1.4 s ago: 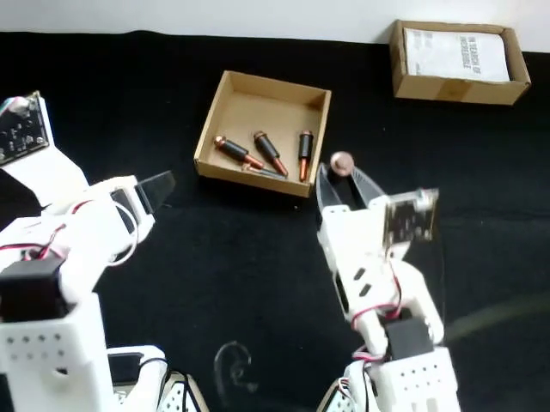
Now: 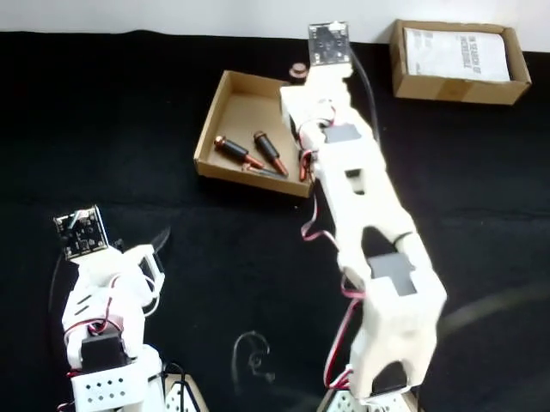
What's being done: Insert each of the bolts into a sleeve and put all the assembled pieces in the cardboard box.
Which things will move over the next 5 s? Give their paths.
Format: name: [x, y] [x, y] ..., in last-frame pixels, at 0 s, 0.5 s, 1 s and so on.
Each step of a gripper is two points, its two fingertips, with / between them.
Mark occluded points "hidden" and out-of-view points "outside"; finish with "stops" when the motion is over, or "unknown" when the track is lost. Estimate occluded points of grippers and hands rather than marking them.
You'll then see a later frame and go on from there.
copper bolt with black sleeve: [298, 83] hidden hidden hidden [268, 142] stops
left gripper: [169, 227]/[119, 239] [172, 238]/[124, 249] [173, 240]/[125, 251] [173, 240]/[125, 251] [173, 241]/[125, 251] [174, 244]/[126, 253] [186, 258]/[136, 264] [198, 279]/[150, 281] [182, 289]/[153, 289] [167, 299]/[155, 297] [161, 300]/[152, 299]
right gripper: [286, 84]/[308, 82] [274, 135]/[290, 124] [274, 142]/[292, 129] [276, 139]/[300, 124] [286, 140]/[313, 125] [312, 174]/[341, 158] [332, 249]/[363, 231] [337, 297]/[367, 283] [350, 302]/[377, 295] [362, 308]/[387, 306] [367, 309]/[385, 311]

